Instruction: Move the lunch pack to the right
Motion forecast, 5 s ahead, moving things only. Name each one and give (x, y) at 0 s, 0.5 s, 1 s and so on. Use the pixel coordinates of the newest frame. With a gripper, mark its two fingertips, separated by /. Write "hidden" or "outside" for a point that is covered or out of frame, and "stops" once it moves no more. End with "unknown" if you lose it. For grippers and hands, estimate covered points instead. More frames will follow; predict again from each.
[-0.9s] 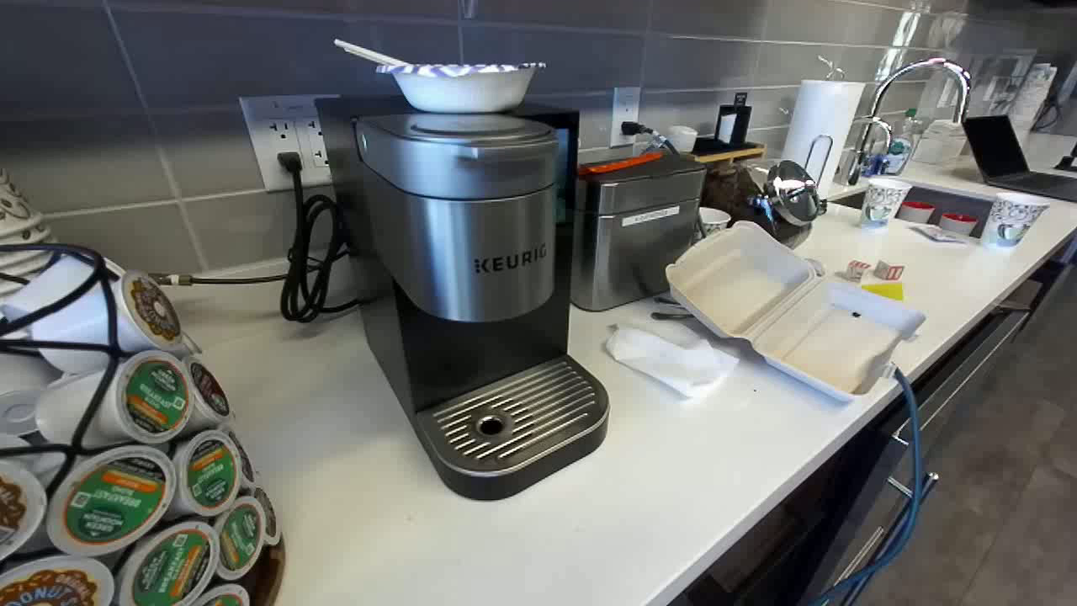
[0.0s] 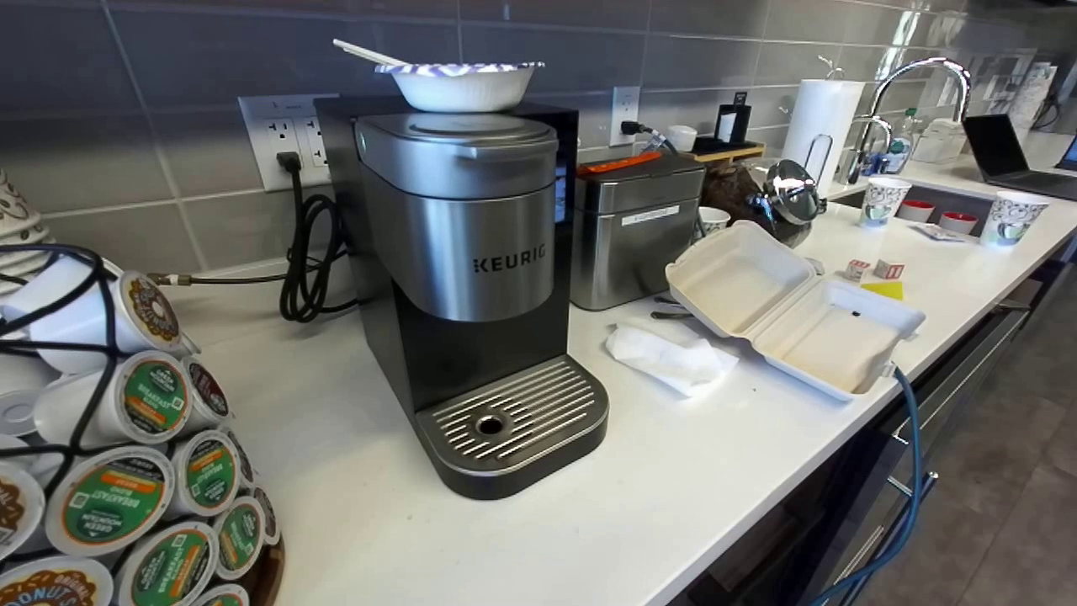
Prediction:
white clamshell lunch box: (793, 310) (793, 310) (793, 310) (793, 310) (793, 310) (796, 309) (801, 307) (861, 287) (944, 232) (964, 176) (961, 151)
gripper: (1070, 169)/(1075, 166) (965, 211)/(977, 206) (910, 214)/(918, 215) (818, 253)/(819, 258) (803, 279)/(804, 278) (813, 287)/(817, 281) (815, 293)/(816, 292) (885, 271)/(886, 270) (987, 198)/(989, 198) (1011, 180)/(1013, 180) (1015, 151)/(1017, 149)

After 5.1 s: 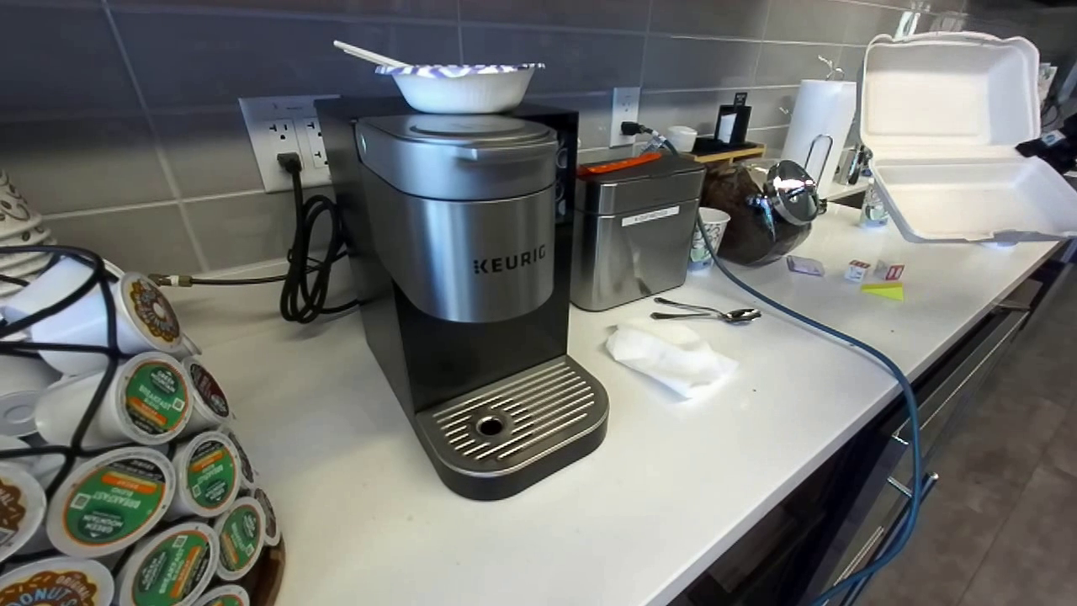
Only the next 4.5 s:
white clamshell lunch box: (963, 148) (959, 163) (959, 135) (939, 152) (918, 170) (899, 185) (881, 193) (864, 201) (856, 209) (848, 221)
gripper: (1020, 159)/(1021, 158) (1015, 177)/(1016, 176) (1020, 148)/(1021, 147) (997, 173)/(997, 172) (974, 189)/(974, 188) (944, 198)/(944, 196) (928, 205)/(927, 204) (907, 209)/(907, 208) (895, 223)/(895, 223) (898, 236)/(891, 216)

